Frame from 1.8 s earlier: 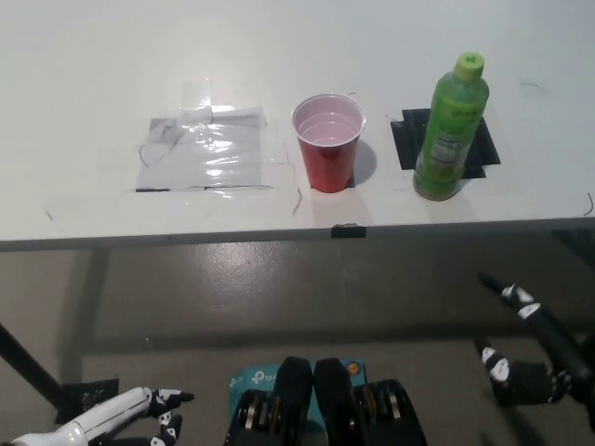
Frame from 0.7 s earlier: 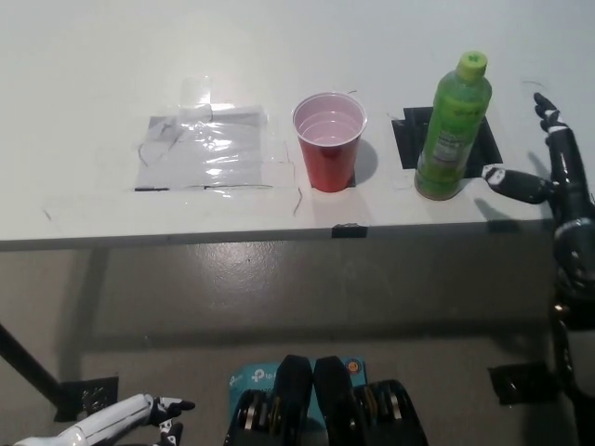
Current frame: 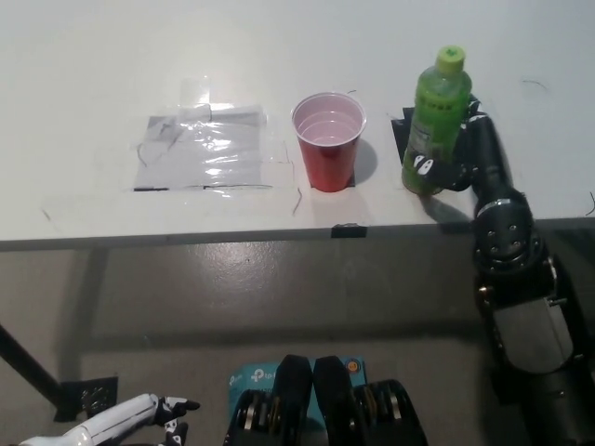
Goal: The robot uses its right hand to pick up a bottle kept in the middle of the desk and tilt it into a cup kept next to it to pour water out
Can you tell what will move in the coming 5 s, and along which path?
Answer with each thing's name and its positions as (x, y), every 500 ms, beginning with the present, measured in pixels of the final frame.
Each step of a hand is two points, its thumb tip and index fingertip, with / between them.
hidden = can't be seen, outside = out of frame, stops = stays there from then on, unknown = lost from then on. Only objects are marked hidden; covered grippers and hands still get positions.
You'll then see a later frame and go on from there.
green plastic bottle: (436, 125) (432, 125) (422, 121) (416, 118) (416, 114) (435, 100) (443, 95) (421, 96) (402, 91) (389, 63) (371, 41)
left robot hand: (184, 425)/(200, 405) (184, 425)/(200, 406) (187, 428)/(203, 409) (191, 430)/(206, 412) (194, 431)/(210, 412) (194, 427)/(210, 409) (194, 426)/(210, 408) (193, 427)/(209, 409) (192, 428)/(209, 410) (190, 427)/(207, 409) (188, 426)/(204, 408)
right robot hand: (411, 157)/(468, 95) (409, 164)/(461, 108) (398, 153)/(445, 108) (393, 139)/(439, 108) (397, 128)/(444, 108) (419, 119)/(458, 91) (442, 123)/(453, 77) (430, 125)/(424, 73) (423, 118)/(403, 65) (423, 81)/(390, 32) (409, 45)/(366, 5)

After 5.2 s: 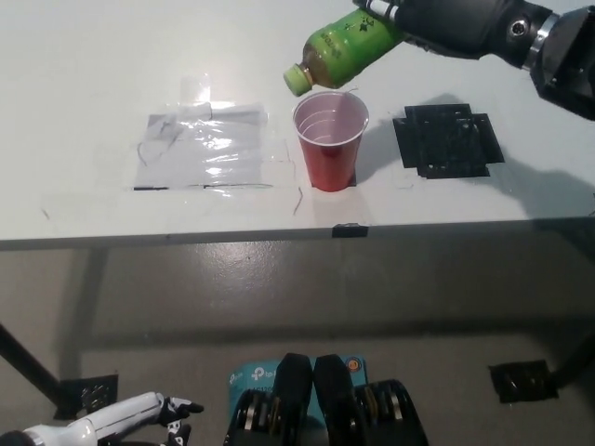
green plastic bottle: (363, 38) (379, 31) (369, 52) (375, 58) (382, 85) (375, 105) (382, 121) (411, 88) (411, 70) (405, 87) (420, 96)
left robot hand: (187, 427)/(204, 408) (180, 417)/(197, 399) (180, 416)/(196, 397) (179, 430)/(196, 411) (183, 432)/(199, 413) (188, 439)/(204, 420) (187, 444)/(204, 433) (181, 444)/(198, 439) (178, 444)/(194, 432) (173, 444)/(189, 424) (171, 442)/(186, 422)
right robot hand: (402, 37)/(353, 1) (417, 22)/(372, 0) (403, 44)/(357, 15) (409, 59)/(368, 21) (408, 107)/(384, 59) (378, 134)/(390, 89) (371, 140)/(407, 108) (395, 106)/(442, 86) (397, 92)/(443, 61) (392, 110)/(434, 79) (406, 120)/(446, 89)

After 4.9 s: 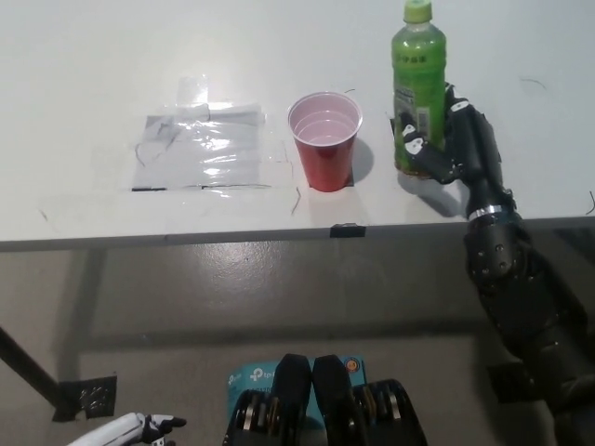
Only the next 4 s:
green plastic bottle: (419, 91) (425, 116) (424, 125) (411, 126) (390, 127) (386, 119) (389, 113) stops
right robot hand: (404, 115)/(445, 85) (412, 139)/(450, 105) (411, 173)/(454, 119) (413, 189)/(456, 124) (420, 190)/(456, 125) (419, 235)/(459, 158) (424, 288)/(454, 214) (449, 317)/(436, 270) (441, 342)/(413, 308)

